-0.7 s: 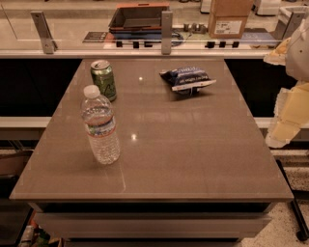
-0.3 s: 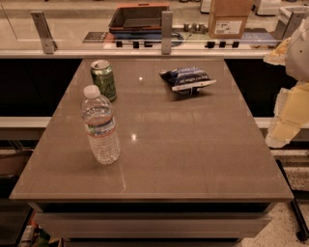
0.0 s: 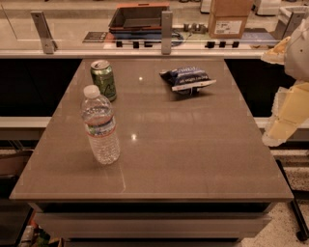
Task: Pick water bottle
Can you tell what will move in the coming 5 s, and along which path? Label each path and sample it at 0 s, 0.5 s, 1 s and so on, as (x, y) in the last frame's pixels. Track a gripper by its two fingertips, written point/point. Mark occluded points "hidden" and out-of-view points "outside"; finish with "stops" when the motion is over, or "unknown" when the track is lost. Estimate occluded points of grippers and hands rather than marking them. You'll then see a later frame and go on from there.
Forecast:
robot gripper: (262, 58)/(268, 142) (235, 63)/(239, 141) (212, 71)/(213, 144) (193, 78)/(190, 147) (175, 78)/(169, 147) (152, 79)/(147, 151) (131, 85)/(127, 159) (116, 90)/(111, 164) (106, 85)/(98, 148) (97, 86)/(87, 129) (95, 92)/(84, 122)

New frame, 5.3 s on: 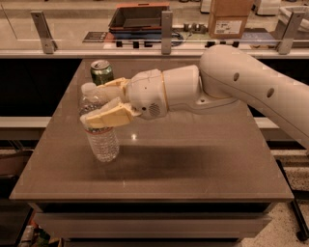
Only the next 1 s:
clear plastic water bottle: (99, 124) (98, 122) (100, 110)
robot gripper: (94, 92)/(83, 120) (92, 89)/(82, 118) (95, 77)/(85, 107)

